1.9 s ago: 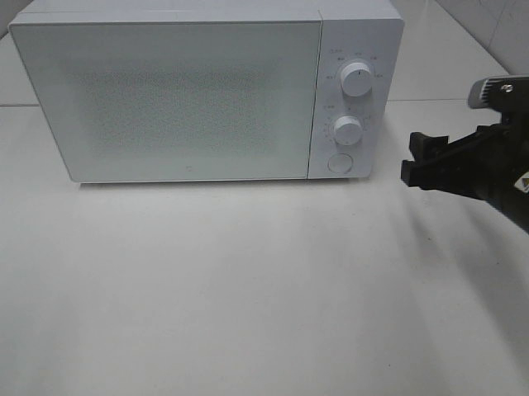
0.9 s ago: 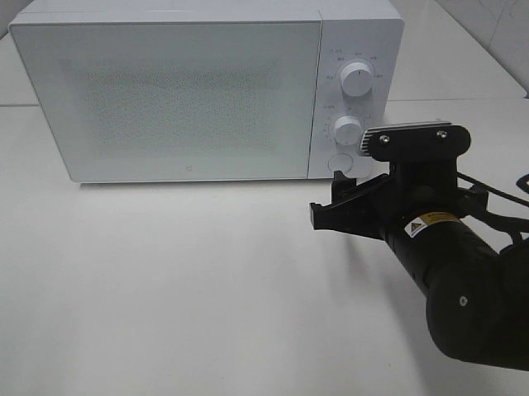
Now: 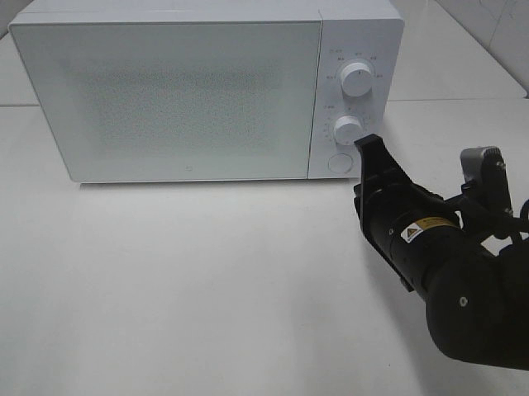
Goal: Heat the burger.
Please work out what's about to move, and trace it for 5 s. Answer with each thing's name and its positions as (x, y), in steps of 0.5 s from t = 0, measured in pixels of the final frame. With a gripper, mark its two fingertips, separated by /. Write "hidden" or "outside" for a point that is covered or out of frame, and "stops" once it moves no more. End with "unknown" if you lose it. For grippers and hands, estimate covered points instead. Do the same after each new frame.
white microwave door: (175, 102) (175, 102) (175, 102) (175, 102) (175, 102) (175, 102) (174, 114) (128, 165) (96, 184) (73, 198) (73, 198)
right gripper: (358, 195)/(358, 188) (350, 187)/(350, 181) (342, 179)/(342, 174) (337, 173)/(337, 168) (338, 170)/(338, 164) (338, 166)/(338, 160) (337, 165)/(337, 159) (337, 166)/(337, 160) (338, 165)/(338, 160) (338, 165)/(338, 159) (328, 174)/(330, 168)

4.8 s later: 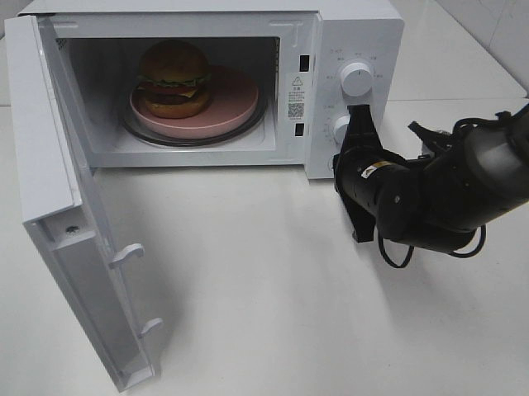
right gripper: (337, 165)/(337, 159) (315, 186)/(318, 181) (318, 220)/(323, 215) (364, 219)/(367, 204) (409, 219)/(411, 194) (380, 203)/(382, 158) (326, 194)/(328, 138) (270, 174)/(272, 120) (237, 162)/(240, 112) (207, 158)/(211, 110) (193, 157)/(197, 111)

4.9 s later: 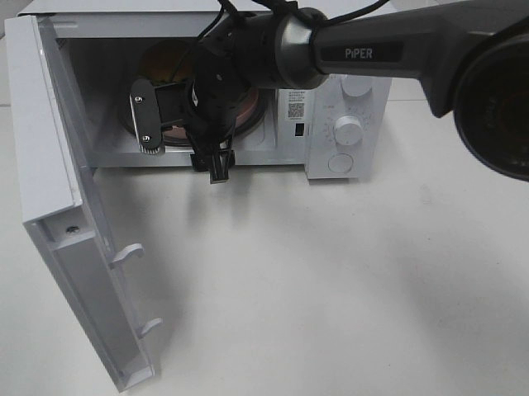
pink plate: (195, 102) (196, 103) (199, 106) (201, 109) (203, 117) (205, 135) (221, 156) (258, 174) (309, 188) (376, 196) (463, 198)
burger: (174, 79) (176, 80) (179, 82) (181, 84) (181, 93) (181, 111) (194, 129) (229, 143) (278, 152) (341, 154) (429, 151)
right gripper: (194, 157)/(198, 111) (192, 156)/(196, 115) (196, 148)/(199, 120) (199, 141)/(201, 126) (203, 147)/(205, 137) (215, 170)/(217, 159) (246, 193)/(248, 181) (296, 212)/(298, 198) (352, 236)/(352, 221) (410, 270)/(405, 252) (480, 282)/(488, 263)

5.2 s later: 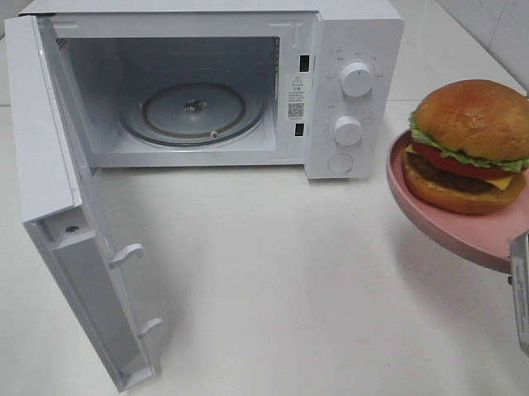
pink plate: (503, 198) hidden hidden hidden hidden hidden hidden (527, 293) stops
right gripper: (511, 281)/(527, 262) outside outside outside (526, 309)/(527, 295) (525, 319)/(527, 302) (522, 318)/(527, 298) (514, 322)/(527, 298) (508, 342)/(527, 318) outside outside

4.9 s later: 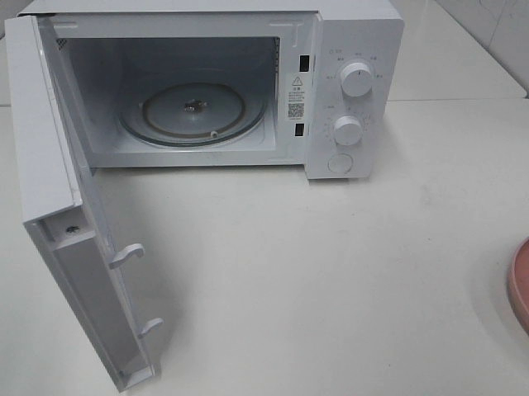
white microwave door: (73, 198) (73, 198) (73, 198) (73, 198) (73, 198) (73, 198) (73, 198) (73, 198) (73, 198) (73, 198) (90, 183)

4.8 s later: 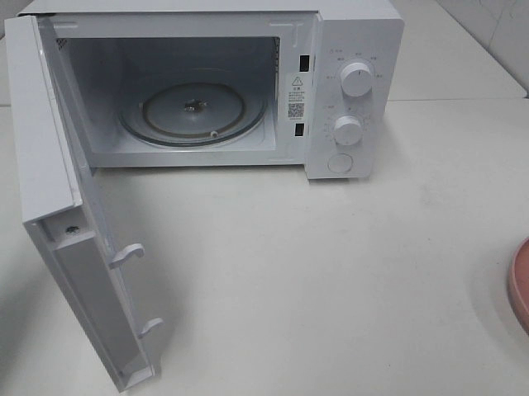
white microwave door: (73, 198) (115, 162) (158, 125) (174, 115) (175, 108) (175, 104) stops
left gripper: outside outside (160, 107)/(164, 113) (187, 101)/(191, 106) (225, 81)/(229, 86) (265, 77)/(269, 82) (283, 79)/(287, 84) (287, 151)/(292, 155) (263, 225)/(270, 228) (195, 267)/(202, 271) outside

